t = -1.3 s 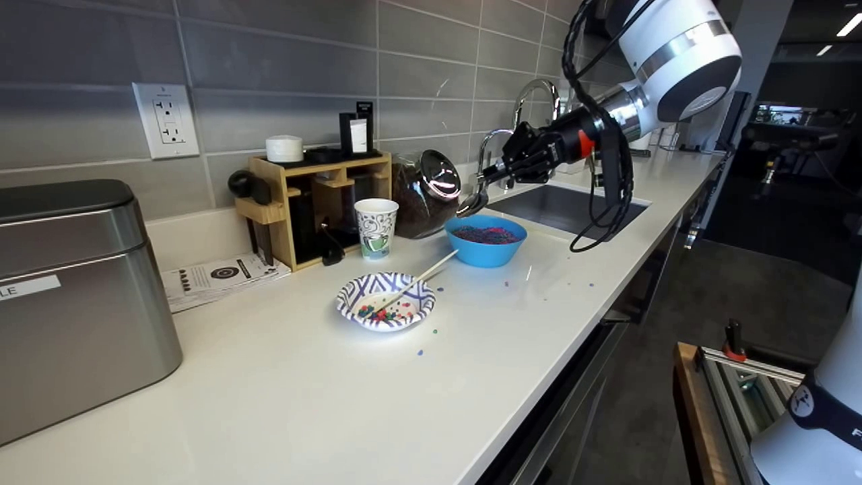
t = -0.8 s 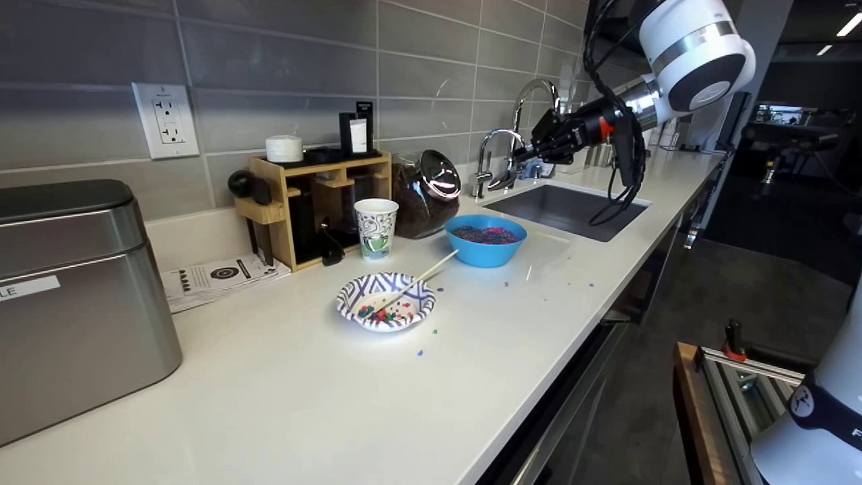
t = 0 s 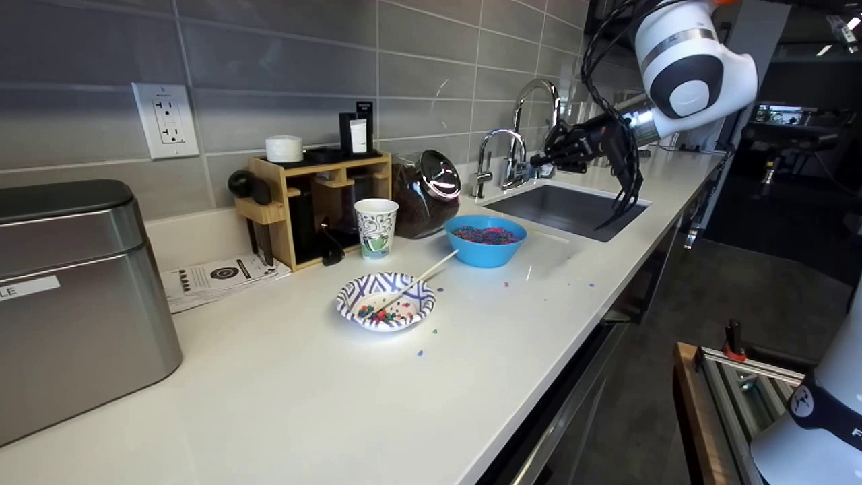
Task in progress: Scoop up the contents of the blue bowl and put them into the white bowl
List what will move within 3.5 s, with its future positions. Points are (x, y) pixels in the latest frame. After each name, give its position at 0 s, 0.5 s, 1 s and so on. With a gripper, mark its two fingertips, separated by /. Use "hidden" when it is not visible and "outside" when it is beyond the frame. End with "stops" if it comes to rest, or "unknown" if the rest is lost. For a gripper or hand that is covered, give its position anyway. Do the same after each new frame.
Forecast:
metal spoon: (519, 178) (503, 205) (488, 222) (484, 226) (486, 228) (491, 228) (495, 228) (498, 228)
gripper: (531, 165)/(531, 164) (515, 192)/(515, 192) (497, 210)/(497, 210) (487, 217)/(487, 216) (490, 223)/(484, 218) (496, 224)/(475, 207) (502, 224)/(477, 206) (516, 220)/(489, 205)

